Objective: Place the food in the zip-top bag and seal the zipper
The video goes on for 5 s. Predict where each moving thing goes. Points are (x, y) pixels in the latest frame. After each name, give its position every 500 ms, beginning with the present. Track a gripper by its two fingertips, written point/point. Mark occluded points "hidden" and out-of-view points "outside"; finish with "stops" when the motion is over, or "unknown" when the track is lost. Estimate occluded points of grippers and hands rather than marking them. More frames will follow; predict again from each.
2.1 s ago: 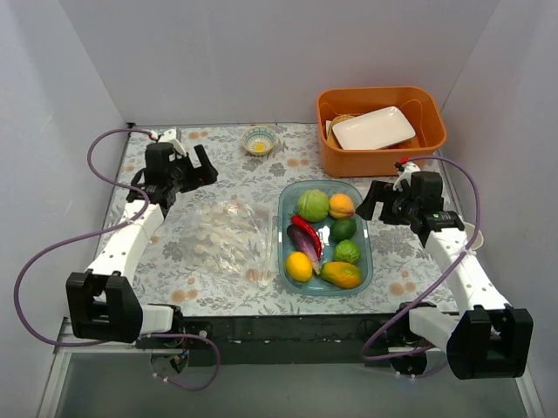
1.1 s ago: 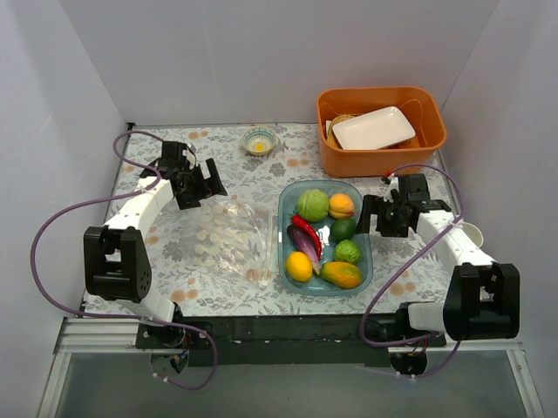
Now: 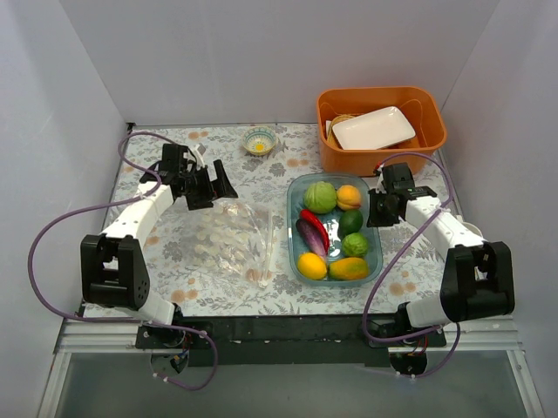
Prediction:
clear zip-top bag: (230, 241) (230, 241) (230, 241) (230, 241) (230, 240) (232, 230) (234, 218) (235, 218) (233, 227) (230, 234) (229, 235)
robot's left gripper: (214, 205)/(238, 196) (231, 220)/(257, 214) (249, 236)/(273, 237) (257, 245)/(273, 246) (264, 242)/(265, 242) (263, 225)/(264, 225) (257, 206)/(259, 206) (256, 209)/(258, 209) (258, 206)/(259, 206) (248, 229)/(267, 229) (258, 238)/(274, 238)
robot's right gripper: (370, 224)/(372, 224) (369, 216)/(373, 216) (368, 194)/(391, 195) (369, 197)/(391, 198) (367, 199)/(388, 201) (330, 205)/(345, 204) (292, 213)/(303, 213) (271, 206)/(282, 208) (269, 207)/(273, 207) (285, 202)/(294, 203) (324, 180)/(335, 182)

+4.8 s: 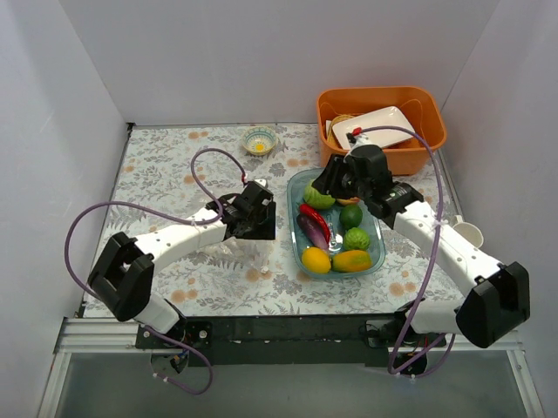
clear zip-top bag: (229, 235) (229, 234) (230, 231) (228, 229) (227, 229) (227, 229) (228, 223) (235, 210) (237, 212) (241, 208) (237, 223)
robot's left gripper: (254, 235)/(272, 235) (263, 236)/(272, 236) (263, 235)/(265, 236) (261, 219)/(264, 219) (253, 231)/(274, 232) (258, 232)/(261, 232) (258, 217)/(259, 217) (258, 206)/(260, 206) (259, 210)/(261, 210) (247, 207)/(249, 207) (228, 192)/(252, 190)
robot's right gripper: (313, 183)/(324, 185) (325, 186)/(336, 188) (319, 194)/(329, 196) (307, 201)/(317, 203) (306, 207)/(317, 209) (306, 207)/(318, 208) (299, 209)/(310, 210) (276, 204)/(286, 207) (269, 199)/(277, 201) (273, 197)/(273, 197) (272, 207)/(272, 207)

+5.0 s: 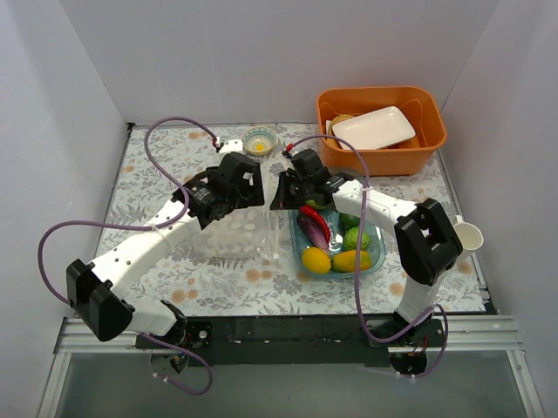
clear zip-top bag: (236, 224) (236, 223) (237, 221) (239, 216) (238, 208) (228, 217) stops
robot's left gripper: (231, 196)/(258, 193) (252, 210)/(276, 209) (255, 218)/(270, 217) (252, 211)/(254, 211) (231, 195)/(233, 194) (235, 205)/(237, 205) (242, 208)/(244, 207) (246, 207)/(248, 207) stops
robot's right gripper: (272, 207)/(272, 207) (271, 206)/(271, 206) (272, 205)/(272, 205) (273, 204)/(273, 204) (277, 213)/(277, 213) (274, 193)/(294, 192) (315, 193)/(340, 195) (315, 192)/(339, 193) (315, 190)/(326, 190) (320, 194)/(320, 194) (316, 192)/(316, 192)

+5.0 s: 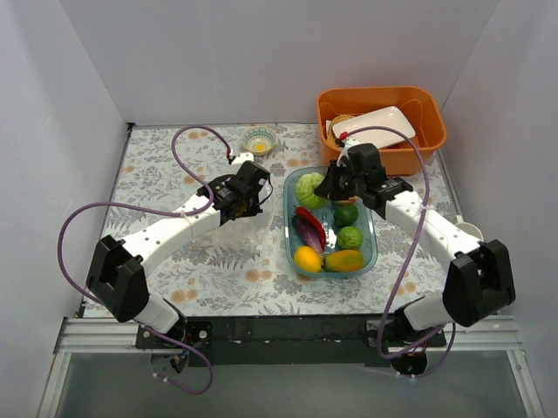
clear zip-top bag: (230, 217) (231, 217) (232, 217) (235, 214) (231, 214) (234, 215) (233, 213) (232, 213) (220, 183) (217, 210) (222, 218)
light green cabbage: (311, 190) (289, 203) (274, 209) (269, 213) (256, 213) (258, 223) (228, 215) (226, 214) (215, 185) (207, 221) (209, 224)
robot's left gripper: (249, 207)/(250, 207) (251, 208)/(253, 208) (254, 207)/(256, 206) (256, 197)/(258, 197) (255, 198)/(257, 197) (249, 199)/(251, 199) (244, 195)/(246, 195) (241, 193)/(243, 192) (192, 157)/(193, 156) (203, 179)/(205, 178) (223, 196)/(224, 196)
robot's right gripper: (318, 191)/(318, 191) (286, 204)/(286, 204) (279, 206)/(279, 206) (274, 210)/(274, 210) (256, 209)/(267, 206) (266, 198)/(285, 192) (279, 211)/(293, 209) (275, 218)/(285, 217) (253, 179)/(253, 179) (254, 203)/(254, 203) (292, 196)/(311, 194)

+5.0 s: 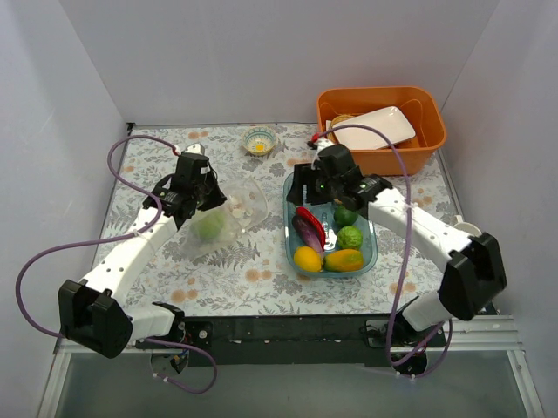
orange peach with leaf: (344, 192) (344, 192) (344, 192) (342, 191) (335, 190) (327, 187) (311, 185) (278, 196) (254, 212) (246, 216) (241, 214)
robot's left gripper: (222, 197)/(223, 196) (231, 197)/(232, 196) (233, 203)/(234, 202) (233, 202)/(234, 201) (233, 202)/(234, 201) (233, 201)/(234, 201) (235, 203)/(236, 203) (239, 192)/(240, 192) (239, 194)/(240, 193) (234, 190)/(236, 189) (228, 186)/(230, 185)
robot's right gripper: (288, 197)/(306, 195) (331, 194)/(353, 195) (335, 191)/(358, 190) (332, 193)/(353, 190) (334, 193)/(344, 192) (328, 190)/(340, 189) (312, 190)/(323, 189) (278, 200)/(287, 198) (254, 213)/(263, 211) (250, 214)/(264, 207) (273, 204)/(292, 199)

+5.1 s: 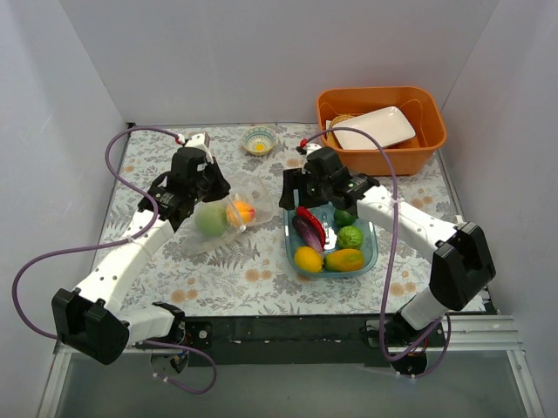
robot's right gripper: (280, 204)/(301, 200) (314, 216)/(342, 213) (333, 236)/(362, 233) (335, 241)/(357, 237) (328, 238)/(353, 234) (332, 231)/(358, 227) (337, 225)/(361, 221) (333, 228)/(357, 224) (332, 234)/(357, 230) (335, 236)/(361, 232) (338, 236)/(359, 233)

